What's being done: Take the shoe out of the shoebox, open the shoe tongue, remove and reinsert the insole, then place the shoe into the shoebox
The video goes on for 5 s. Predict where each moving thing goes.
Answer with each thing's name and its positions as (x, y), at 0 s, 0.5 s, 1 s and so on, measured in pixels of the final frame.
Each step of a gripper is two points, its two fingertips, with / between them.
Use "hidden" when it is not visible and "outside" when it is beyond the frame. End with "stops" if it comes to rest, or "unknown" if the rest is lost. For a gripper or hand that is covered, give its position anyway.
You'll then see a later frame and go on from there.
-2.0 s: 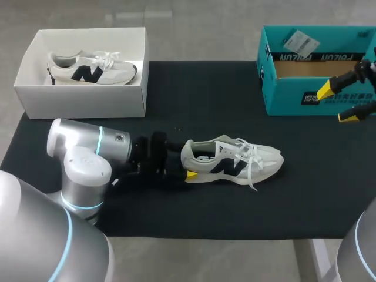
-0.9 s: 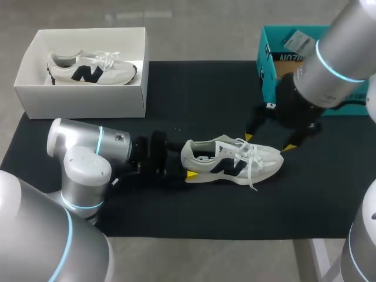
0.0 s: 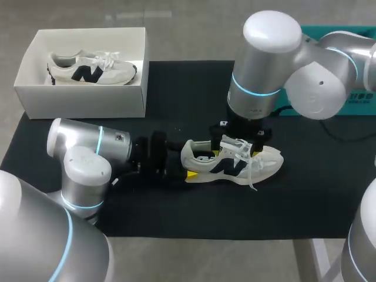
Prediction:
robot's right gripper: (218, 155)/(249, 156) (213, 155)/(243, 153) (215, 151)/(242, 148) (226, 151)/(239, 149) (242, 146)/(243, 146) (260, 142)/(262, 142) (273, 145)/(277, 145) (271, 155)/(282, 155) (263, 146)/(278, 146) (241, 138)/(266, 132) (222, 161)/(247, 142)

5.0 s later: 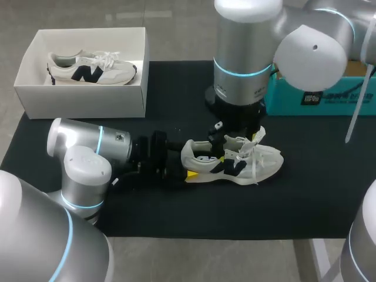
robot's right gripper: (222, 161)/(247, 142) (221, 160)/(243, 139) (225, 154)/(231, 135) (224, 145)/(224, 145) (220, 145)/(220, 144) (220, 150)/(220, 150) (223, 152)/(223, 151) (221, 147)/(221, 147) (224, 144)/(224, 144) (229, 148)/(229, 148) (229, 164)/(229, 164)

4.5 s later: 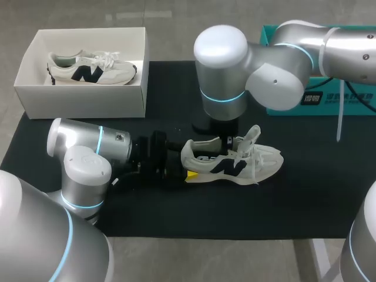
black insole: (230, 163) (230, 163) (230, 163) (230, 163) (230, 162) (230, 162) (230, 162) (230, 162) (231, 161) (229, 157) (226, 151)
robot's right gripper: (229, 148)/(229, 148) (229, 164)/(229, 164) (226, 160)/(227, 160) (224, 156)/(224, 155) (227, 157)/(228, 151) (226, 163)/(227, 156) (226, 172)/(229, 156) (229, 165)/(230, 161) (231, 162)/(231, 162) (235, 153)/(236, 153) (229, 146)/(229, 145)

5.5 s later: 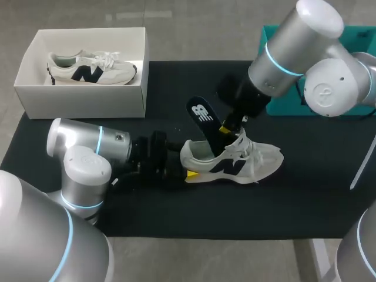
black insole: (221, 138) (218, 115) (220, 98) (218, 88) (216, 77) (218, 73) (220, 85) (221, 100) (225, 106) (228, 108) (230, 109)
robot's right gripper: (223, 132)/(224, 131) (223, 110)/(223, 110) (226, 95)/(226, 95) (226, 95)/(226, 94) (219, 71)/(220, 71) (220, 68)/(221, 67) (228, 80)/(228, 80) (227, 98)/(228, 97) (237, 104)/(237, 104) stops

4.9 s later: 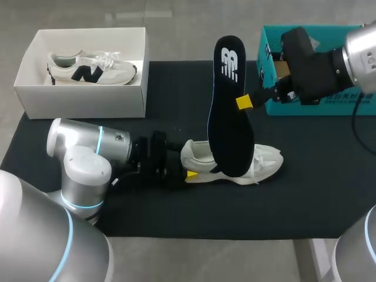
robot's left gripper: (195, 156)/(197, 174) (192, 156)/(196, 177) (195, 146)/(197, 170) (198, 137)/(199, 162) (193, 134)/(200, 160) (193, 134)/(200, 160) (188, 131)/(193, 156) (186, 130)/(190, 154) (188, 130)/(192, 154) (192, 130)/(195, 154) (201, 126)/(206, 149)

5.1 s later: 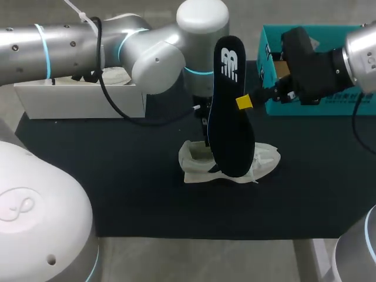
white sneaker with black logo: (229, 160) (229, 160) (229, 160) (229, 159) (224, 150) (219, 141) (213, 132) (214, 131) (216, 130) (222, 132) (227, 135)
robot's left gripper: (205, 124)/(210, 147) (220, 136)/(222, 146) (222, 145)/(222, 146) (222, 144)/(222, 144) (217, 128)/(217, 129) (210, 118)/(209, 118) (217, 122)/(217, 123) (220, 119)/(220, 119) (221, 121)/(220, 121) (224, 125)/(223, 125) (242, 122)/(226, 123)

